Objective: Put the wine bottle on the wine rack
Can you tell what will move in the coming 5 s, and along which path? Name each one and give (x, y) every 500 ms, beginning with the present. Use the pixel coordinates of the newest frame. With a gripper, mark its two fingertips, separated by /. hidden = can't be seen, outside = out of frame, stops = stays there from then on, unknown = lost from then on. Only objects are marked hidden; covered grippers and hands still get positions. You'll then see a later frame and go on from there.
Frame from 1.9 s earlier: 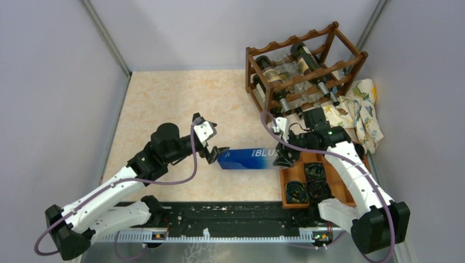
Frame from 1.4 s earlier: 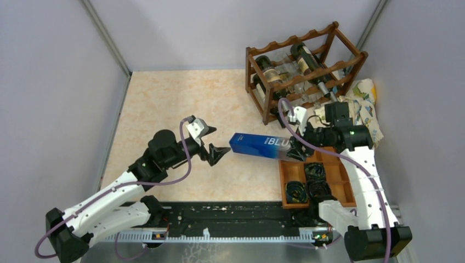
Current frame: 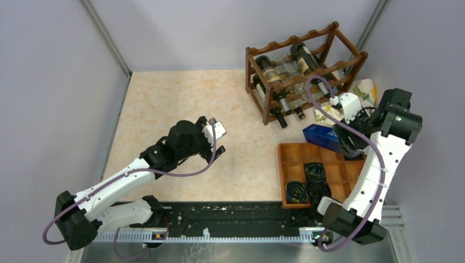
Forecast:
blue square bottle: (328, 139) (350, 125) (361, 107) (358, 98) (360, 92) (360, 90) (357, 88) (353, 87) (348, 79) (341, 72) (336, 66)
robot's right gripper: (343, 146)/(356, 136) (370, 136)/(386, 130) (373, 119)/(390, 115) (369, 112)/(385, 109) (370, 108)/(385, 105) (369, 106)/(384, 104) (366, 104)/(380, 102) (361, 101)/(374, 99) (355, 95)/(367, 92) (350, 89)/(361, 87) (344, 84)/(355, 81)

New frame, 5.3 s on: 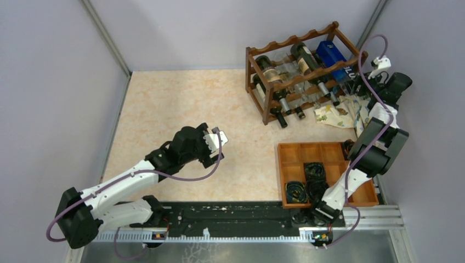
blue square bottle: (336, 63) (332, 60) (329, 57) stops
robot's right gripper: (344, 81)/(355, 78) (340, 77)/(351, 74) (338, 73)/(348, 69) (335, 73)/(346, 69) (334, 71)/(345, 67) (334, 71)/(345, 67) (334, 71)/(345, 67) (334, 71)/(346, 66) (335, 71)/(351, 65) (343, 68)/(363, 60) (352, 71)/(376, 61)

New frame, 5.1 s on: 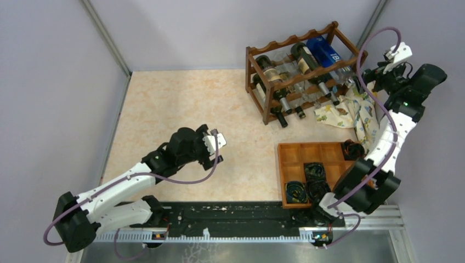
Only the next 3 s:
robot's left gripper: (211, 137)/(221, 157) (213, 123)/(225, 142) (194, 123)/(205, 138) (168, 95)/(187, 108) (172, 87)/(190, 104) (167, 85)/(184, 105) (171, 86)/(187, 106)
robot's right gripper: (352, 74)/(376, 63) (325, 98)/(347, 88) (283, 101)/(296, 89) (297, 75)/(323, 60) (317, 57)/(352, 41) (334, 51)/(374, 38) (333, 54)/(373, 42)

